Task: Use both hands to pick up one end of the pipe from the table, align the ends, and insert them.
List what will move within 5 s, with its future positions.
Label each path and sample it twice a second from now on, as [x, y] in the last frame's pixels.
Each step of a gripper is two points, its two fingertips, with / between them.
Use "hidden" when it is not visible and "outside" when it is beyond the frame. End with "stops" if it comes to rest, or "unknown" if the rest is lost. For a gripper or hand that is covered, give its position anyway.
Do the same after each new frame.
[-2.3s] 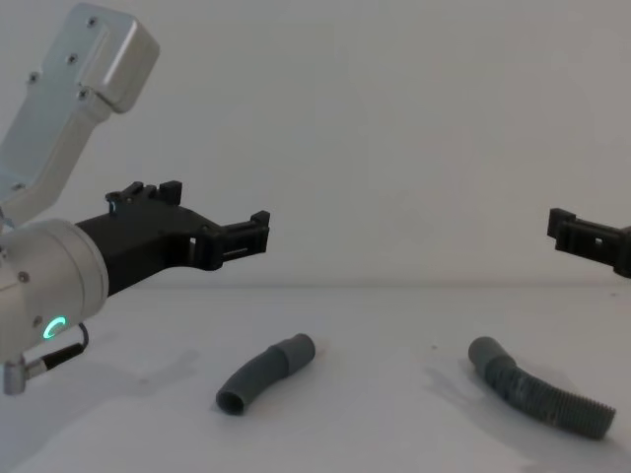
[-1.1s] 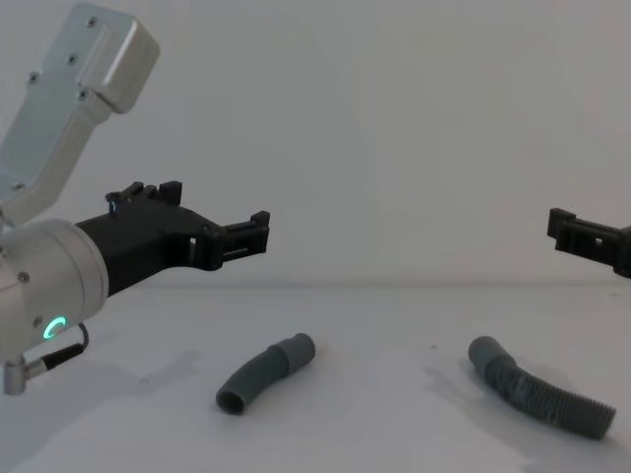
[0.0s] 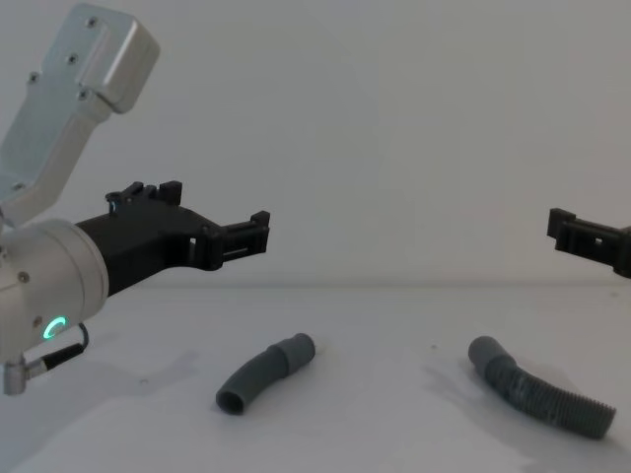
left gripper: [262, 220]/[173, 190] [273, 217]/[186, 187] [286, 214]/[201, 185] [304, 231]/[223, 207] [325, 276]/[243, 251] [327, 309]/[246, 284] [329, 337]/[249, 311] [334, 345]/[255, 319] [339, 351]/[260, 325] [344, 357]/[265, 330] [348, 361]/[269, 333]
right gripper: [554, 220]/[629, 211] [540, 213]/[623, 203] [516, 205]/[602, 194] [457, 225]/[534, 210] [447, 257]/[524, 240] [444, 293]/[521, 277] [445, 324]/[520, 307] [457, 340]/[531, 320] [469, 358]/[542, 336] [470, 366]/[543, 342] [468, 369]/[541, 344]

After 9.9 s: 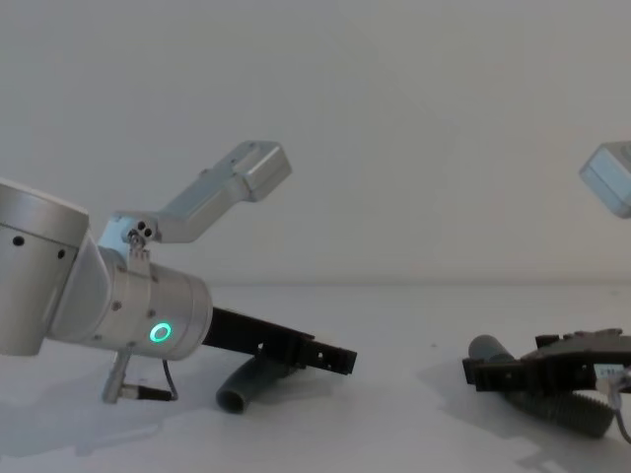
gray hose with white connector: [268, 369] [266, 369] [266, 369] [271, 372] [280, 377] [284, 378] [286, 372] [291, 345] [299, 298] [307, 253] [313, 210]
gray corrugated hose with socket: [535, 392] [534, 393] [532, 394] [532, 395] [531, 396] [528, 397] [528, 393] [531, 367] [539, 315] [543, 275] [539, 281]
left gripper: [352, 363]/[273, 335] [356, 367]/[277, 339] [359, 370]/[280, 342] [355, 369]/[291, 346] [344, 364]/[312, 352] [338, 363]/[319, 354] [341, 358]/[322, 349] [347, 337]/[330, 323] [351, 301]/[339, 277] [356, 265]/[348, 233] [359, 229]/[359, 194]
right gripper: [468, 371]/[541, 346] [472, 383]/[545, 355] [475, 395]/[544, 364] [482, 397]/[533, 372] [496, 396]/[521, 378] [503, 397]/[519, 381] [504, 394]/[519, 377] [509, 369]/[524, 350] [520, 321]/[533, 299] [528, 284]/[539, 259] [525, 293]/[530, 266]

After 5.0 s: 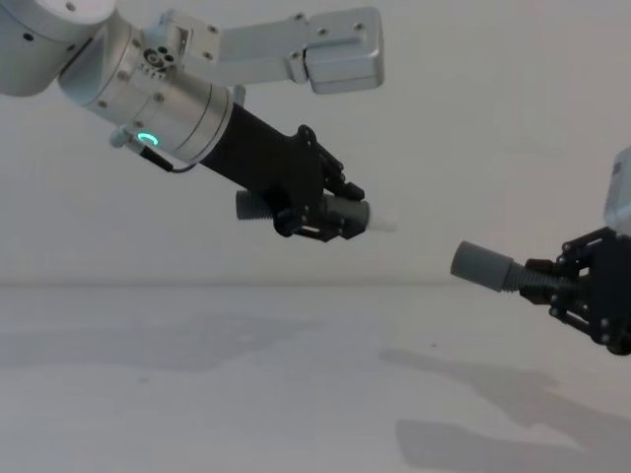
gray hose with white connector: [313, 210] [314, 210] [319, 239] [323, 251] stops
gray corrugated hose with socket: [539, 281] [523, 281] [518, 282] [512, 284] [502, 284] [494, 279] [495, 271] [491, 276] [490, 275] [490, 274] [485, 278]
left gripper: [359, 229]/[359, 194] [361, 232]/[363, 195] [367, 260]/[369, 223] [370, 273]/[373, 237] [370, 277]/[372, 240] stops
right gripper: [525, 293]/[530, 266] [507, 291]/[511, 264] [502, 293]/[505, 265] [494, 296]/[497, 269] [482, 295]/[485, 269] [472, 290]/[474, 264] [472, 281]/[474, 255] [468, 286]/[470, 260] [468, 285]/[470, 260] [468, 284]/[470, 259] [464, 288]/[466, 263]

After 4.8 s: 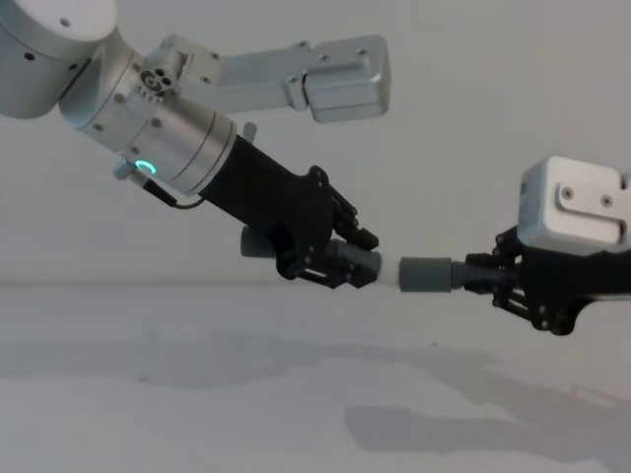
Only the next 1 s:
gray hose with white connector: [321, 253] [314, 252] [307, 251]
gray corrugated hose with socket: [489, 276] [480, 282] [474, 281]
right gripper: [467, 286]/[469, 260] [458, 292]/[460, 266] [453, 291]/[455, 265]

